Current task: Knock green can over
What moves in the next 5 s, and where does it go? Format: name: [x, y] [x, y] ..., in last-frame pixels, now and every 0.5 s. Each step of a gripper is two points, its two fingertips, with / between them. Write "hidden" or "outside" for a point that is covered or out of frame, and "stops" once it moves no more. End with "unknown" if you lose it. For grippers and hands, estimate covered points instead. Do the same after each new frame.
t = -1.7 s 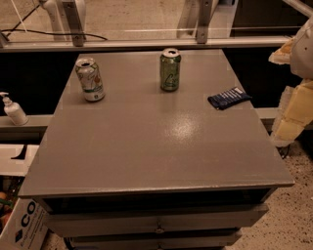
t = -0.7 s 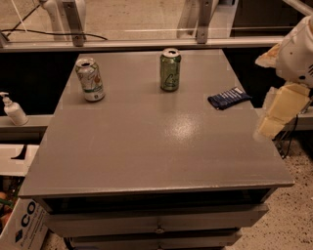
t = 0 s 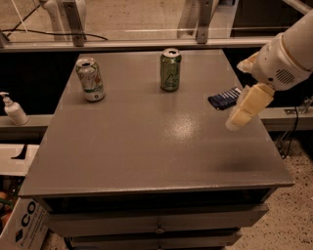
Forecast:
green can: [170, 70] [170, 70] [170, 70] [170, 70] [170, 70] [170, 70] [170, 70] [170, 70] [169, 70] [172, 68] [174, 62]
robot gripper: [230, 127]/[238, 66] [223, 122]/[233, 68] [212, 116]/[226, 66] [201, 109]/[218, 64] [189, 100]/[209, 62] [178, 92]/[198, 58] [167, 84]/[187, 54] [161, 80]/[176, 56] [158, 75]/[167, 61] [161, 72]/[169, 59] [163, 67]/[171, 55]

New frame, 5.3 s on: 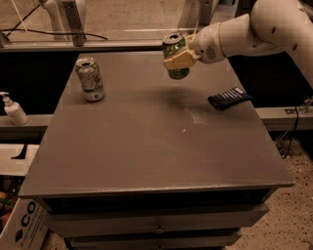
green can: [176, 56] [174, 62] [171, 73] [168, 85] [166, 96] [165, 101] [165, 104] [164, 110] [166, 117] [166, 117] [164, 114]
robot gripper: [165, 63]/[171, 51] [164, 73]/[168, 59] [163, 86]/[166, 71] [164, 100]/[165, 83] [164, 112]/[163, 93] [164, 117]/[163, 97] [163, 120]/[162, 100] [167, 130]/[156, 92] [173, 136]/[152, 78] [175, 133]/[159, 76] [182, 129]/[174, 77]

